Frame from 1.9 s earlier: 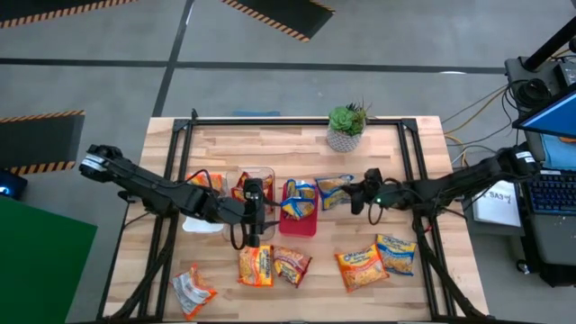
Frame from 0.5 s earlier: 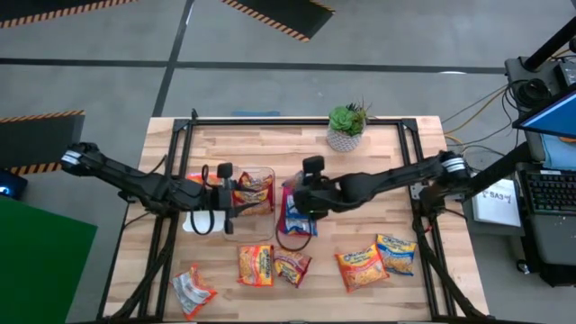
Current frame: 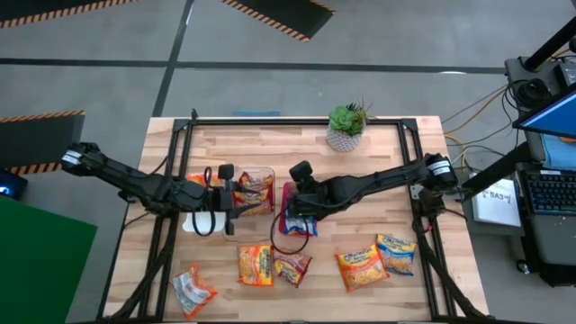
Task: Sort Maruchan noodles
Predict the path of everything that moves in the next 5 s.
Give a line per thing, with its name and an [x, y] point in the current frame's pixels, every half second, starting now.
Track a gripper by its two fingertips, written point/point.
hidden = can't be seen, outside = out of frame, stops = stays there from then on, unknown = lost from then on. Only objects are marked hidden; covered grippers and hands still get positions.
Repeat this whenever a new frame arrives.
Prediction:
robot's left gripper: [260, 193]/[260, 203] [260, 194]/[260, 203] [260, 194]/[261, 203] [260, 194]/[261, 203] [260, 194]/[261, 203] [260, 194]/[261, 203] [260, 194]/[261, 203] [260, 194]/[261, 203] [261, 193]/[261, 202] [261, 193]/[262, 202] [268, 218]/[268, 228]
robot's right gripper: [301, 184]/[301, 184] [296, 192]/[295, 187] [293, 184]/[293, 179] [292, 186]/[292, 186] [295, 193]/[295, 193] [290, 206]/[290, 206] [295, 181]/[295, 181] [297, 191]/[297, 191] [301, 183]/[301, 182] [329, 234]/[329, 234] [366, 255]/[370, 251]

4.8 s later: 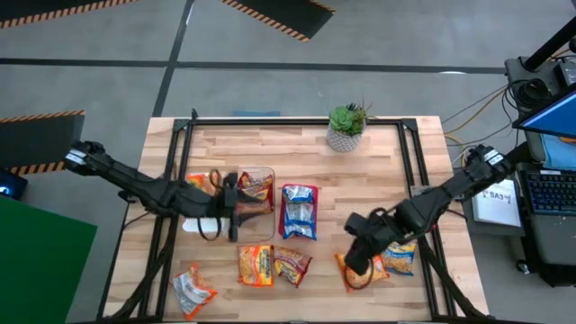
orange noodle packet: [362, 267] [362, 267] [358, 265] [348, 251] [344, 233] [343, 213] [342, 214] [342, 215] [343, 217] [339, 217] [324, 215]
robot's left gripper: [264, 203]/[264, 212] [268, 226]/[267, 236] [268, 226]/[268, 236] [269, 225]/[268, 234] [269, 222]/[269, 232] [271, 216]/[271, 227] [304, 191]/[308, 210] [337, 199]/[338, 217] [345, 202]/[347, 219] [345, 212]/[345, 213] [323, 215]/[323, 215]
robot's right gripper: [350, 252]/[350, 251] [377, 264]/[386, 254] [362, 262]/[371, 249] [354, 246]/[359, 241] [350, 226]/[350, 226] [349, 209]/[349, 209] [349, 210]/[349, 210] [349, 212]/[349, 212] [349, 212]/[349, 212] [348, 212]/[349, 211] [353, 205]/[355, 196]

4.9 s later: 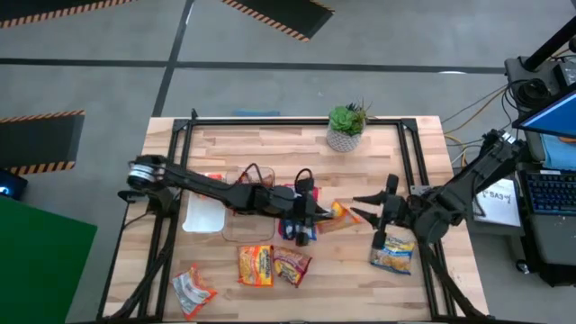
orange noodle packet: [336, 218] [276, 204] [229, 201] [200, 214] [205, 211] [209, 210] stops
robot's left gripper: [332, 215]/[332, 216] [274, 206]/[274, 207] [211, 195]/[211, 195] [208, 200]/[208, 200] [212, 201]/[212, 201] [218, 200]/[218, 200] [225, 205]/[225, 205] [222, 207]/[226, 211] [229, 198]/[234, 205] [260, 212]/[261, 221] [265, 226]/[266, 233]
robot's right gripper: [351, 208]/[353, 200] [355, 204]/[358, 195] [353, 197]/[355, 189] [353, 195]/[355, 186] [353, 195]/[355, 187] [353, 195]/[355, 187] [353, 195]/[355, 187] [353, 195]/[355, 187] [351, 204]/[352, 197] [353, 248]/[353, 245] [401, 251]/[403, 249]

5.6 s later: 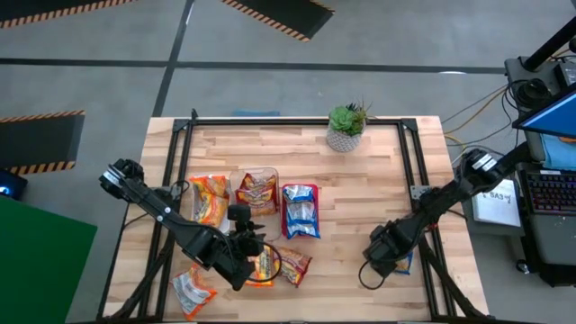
blue noodle packet: [392, 254] [385, 248] [366, 225] [345, 197] [327, 193] [312, 192] [303, 195] [299, 197] [302, 198] stops
robot's left gripper: [264, 226]/[265, 232] [265, 224]/[266, 231] [270, 227]/[271, 233] [285, 225]/[286, 232] [286, 198]/[288, 204] [285, 182]/[288, 187] [277, 172]/[280, 177] [283, 211]/[283, 218] [289, 206]/[290, 212] [288, 206]/[289, 212] [290, 210]/[290, 217]
robot's right gripper: [392, 265]/[401, 255] [393, 259]/[394, 258] [370, 239]/[370, 239] [351, 194]/[351, 194] [335, 193]/[335, 193] [312, 203]/[312, 203] [301, 201]/[301, 201] [303, 202]/[305, 198] [309, 204]/[310, 200] [303, 202]/[303, 202] [301, 205]/[301, 205]

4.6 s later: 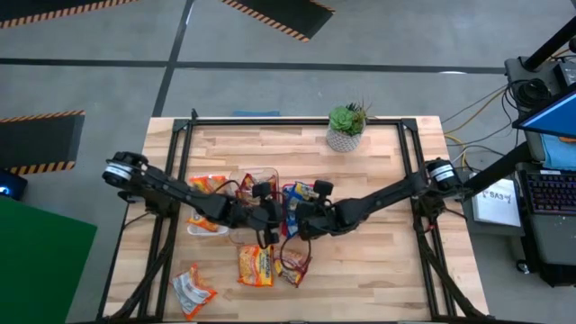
robot's left gripper: [288, 207]/[289, 214] [291, 211]/[292, 218] [289, 208]/[291, 214] [289, 211]/[291, 217] [290, 213]/[291, 219] [286, 215]/[288, 220] [286, 218]/[287, 224] [275, 228]/[276, 234] stops
robot's right gripper: [304, 202]/[304, 202] [304, 206]/[304, 206] [327, 202]/[327, 202] [307, 200]/[307, 200] [307, 205]/[307, 205] [309, 201]/[309, 201] [297, 198]/[297, 198] [285, 206]/[285, 206] [285, 195]/[285, 195] [285, 194]/[285, 194] [286, 215]/[286, 215]

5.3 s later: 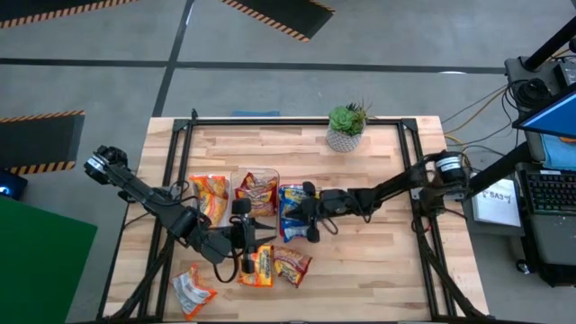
orange noodle packet: [256, 265] [256, 265] [256, 265] [256, 265] [257, 268] [258, 272] [253, 277] [249, 279] [249, 278] [251, 274] [252, 273]
robot's left gripper: [276, 230]/[276, 236] [265, 256]/[265, 261] [257, 266]/[257, 274] [255, 270]/[256, 285] [254, 272]/[255, 282] [259, 284]/[259, 284] [250, 261]/[250, 261] [236, 244]/[236, 244] [244, 268]/[245, 279] [247, 278]/[246, 295] [250, 282]/[250, 293]
robot's right gripper: [286, 215]/[286, 215] [321, 240]/[321, 240] [328, 242]/[328, 242] [334, 226]/[334, 226] [334, 226]/[334, 226] [333, 225]/[333, 225] [333, 225]/[333, 225] [333, 224]/[333, 224] stops

